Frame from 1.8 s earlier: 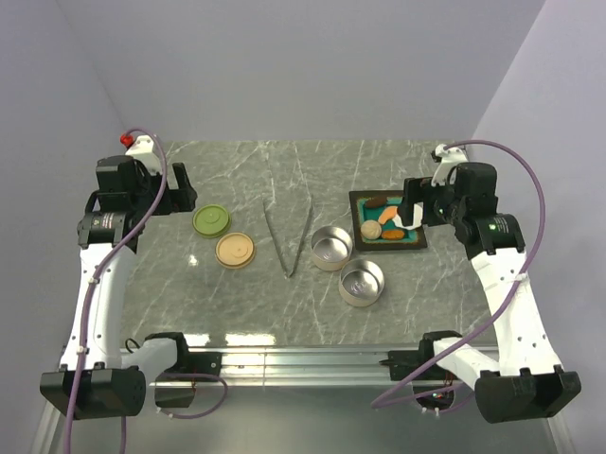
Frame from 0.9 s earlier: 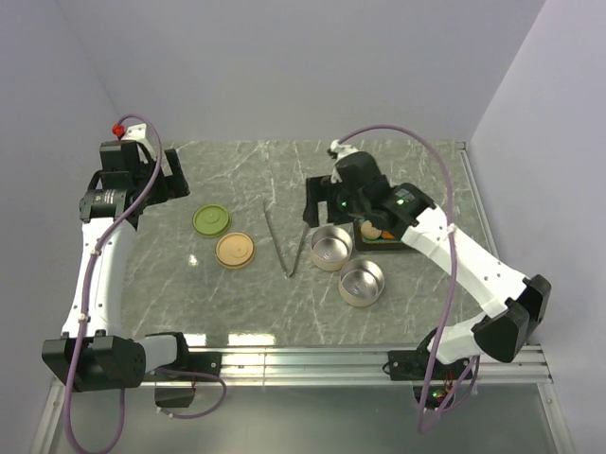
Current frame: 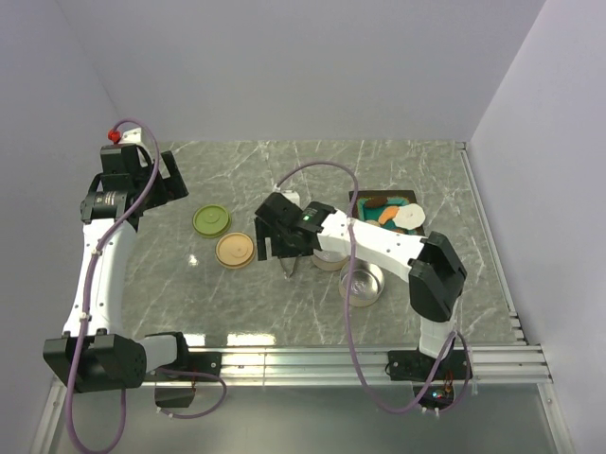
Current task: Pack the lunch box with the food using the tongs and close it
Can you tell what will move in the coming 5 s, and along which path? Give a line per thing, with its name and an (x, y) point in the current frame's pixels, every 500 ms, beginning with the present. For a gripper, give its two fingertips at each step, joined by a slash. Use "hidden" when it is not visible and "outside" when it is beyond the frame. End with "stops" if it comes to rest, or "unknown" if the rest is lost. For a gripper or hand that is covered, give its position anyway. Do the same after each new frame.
metal tongs: (288, 236) (288, 236) (288, 236) (288, 235) (288, 234) (290, 235) (290, 236) (289, 227) (306, 224) (325, 225) (327, 231)
robot's left gripper: (150, 198)/(185, 186) (155, 198)/(189, 186) (162, 202)/(194, 190) (165, 204)/(196, 192) (167, 207)/(197, 195) (168, 209)/(198, 197) (179, 201)/(208, 197) (194, 192)/(218, 198) (209, 195)/(228, 227) (216, 194)/(236, 222) (269, 200)/(275, 240)
robot's right gripper: (264, 257)/(294, 254) (269, 263)/(299, 262) (275, 261)/(304, 262) (274, 248)/(302, 249) (274, 237)/(302, 237) (283, 235)/(300, 235) (291, 245)/(298, 243) (289, 233)/(293, 229) (305, 237)/(308, 234) (346, 226)/(349, 223) (324, 248)/(325, 245)

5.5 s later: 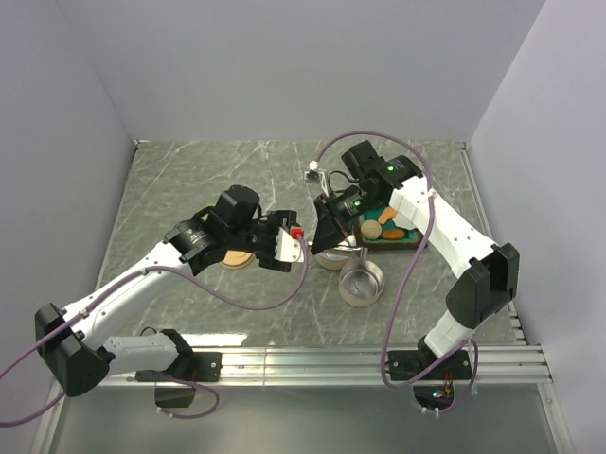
metal tongs: (312, 243) (309, 241) (308, 238) (309, 237) (317, 230) (359, 211) (400, 212) (420, 219) (413, 226) (402, 227) (399, 229)
robot's left gripper: (299, 227)/(296, 257) (301, 240)/(300, 249) (300, 239)/(299, 247) (300, 239)/(300, 248) (292, 212)/(298, 246) (232, 164)/(261, 189) (221, 184)/(247, 197) (221, 196)/(246, 207) stops
robot's right gripper: (312, 251)/(313, 249) (309, 251)/(310, 249) (307, 253)/(309, 249) (307, 253)/(308, 251) (319, 242)/(321, 241) (362, 223)/(369, 217) (414, 215)/(426, 210) (419, 235)/(431, 230) (411, 238)/(423, 231) (402, 239)/(415, 231) (401, 242)/(415, 233)

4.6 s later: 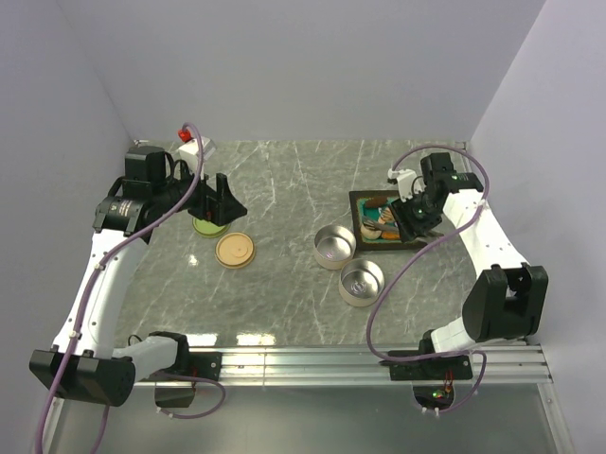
metal tongs: (401, 228) (399, 229) (402, 230) (406, 222) (391, 231) (376, 238) (367, 243) (361, 244) (376, 233) (438, 217) (464, 229)
beige round bun: (371, 230) (371, 230) (371, 230) (372, 219) (347, 225) (335, 237) (327, 244) (325, 248) stops
robot's right gripper: (402, 240)/(415, 232) (401, 242)/(414, 234) (404, 241)/(412, 236) (408, 232)/(414, 228) (394, 237)/(399, 232) (378, 253)/(382, 248) (368, 253)/(373, 247) (363, 257)/(372, 246) (372, 239)/(383, 230) (440, 226)/(450, 228) (462, 239)/(470, 243)

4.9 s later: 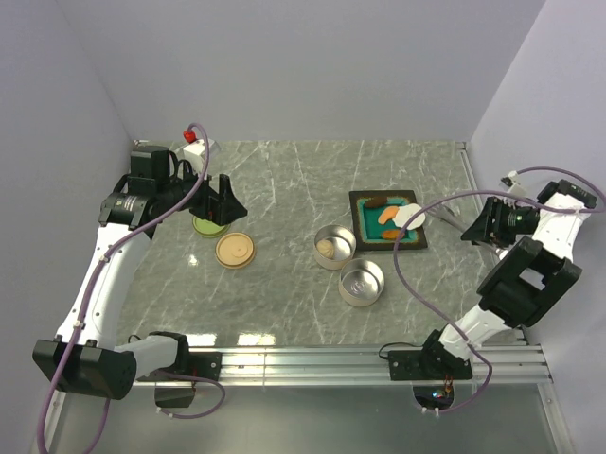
metal tongs: (464, 229) (461, 232) (457, 232) (454, 232) (454, 229) (458, 220) (444, 212) (418, 231) (403, 245) (395, 246) (386, 248)
fried egg: (408, 217) (408, 217) (408, 217) (407, 215) (408, 212) (409, 202) (390, 193) (361, 217) (349, 234) (346, 235) (344, 236)
robot's right gripper: (462, 237)/(471, 241) (460, 241)/(468, 246) (454, 240)/(461, 245) (450, 238)/(456, 242) (451, 236)/(453, 237) (461, 227)/(464, 228) (443, 218)/(447, 217) (416, 239)/(419, 237) (402, 257)/(405, 255) (393, 254)/(397, 252) (387, 255)/(391, 252)

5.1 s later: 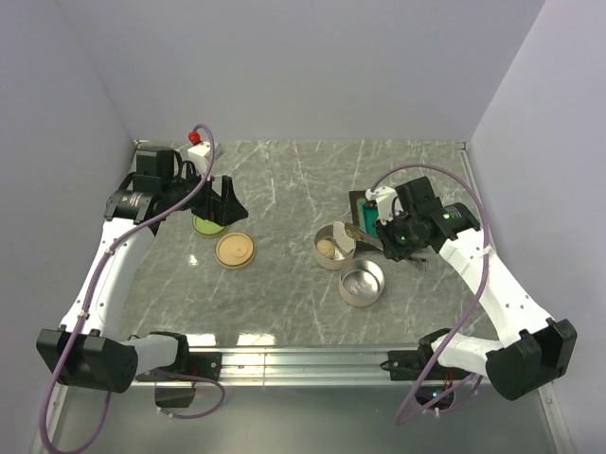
metal tongs: (385, 248) (380, 251) (372, 254) (364, 254) (362, 252) (378, 227) (397, 206) (409, 199) (410, 198) (411, 197) (410, 205)
fried egg: (344, 236) (339, 242) (335, 246) stops
robot's right gripper: (386, 255)/(390, 252) (379, 259)/(384, 256) (369, 266)/(377, 259) (365, 265)/(371, 259) (362, 264)/(367, 259) (369, 237)/(380, 230) (411, 211)/(424, 205) (417, 210)/(429, 197) (416, 212)/(423, 197) stops

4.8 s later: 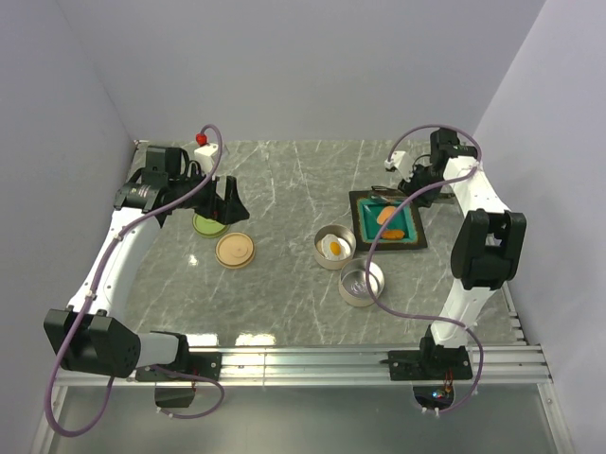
metal tongs: (411, 197) (408, 217) (404, 238) (401, 262) (403, 269) (419, 253) (433, 234) (433, 230) stops
dark brown sea cucumber: (382, 196) (370, 214) (359, 232) (353, 261) (353, 280) (354, 288) stops
robot's right gripper: (416, 205)/(420, 197) (415, 212)/(419, 205) (415, 227)/(420, 219) (406, 284)/(409, 275) (406, 295)/(411, 280) (420, 255)/(427, 243) (442, 245)/(449, 234) (441, 240)/(448, 229) (438, 244)/(444, 233) stops

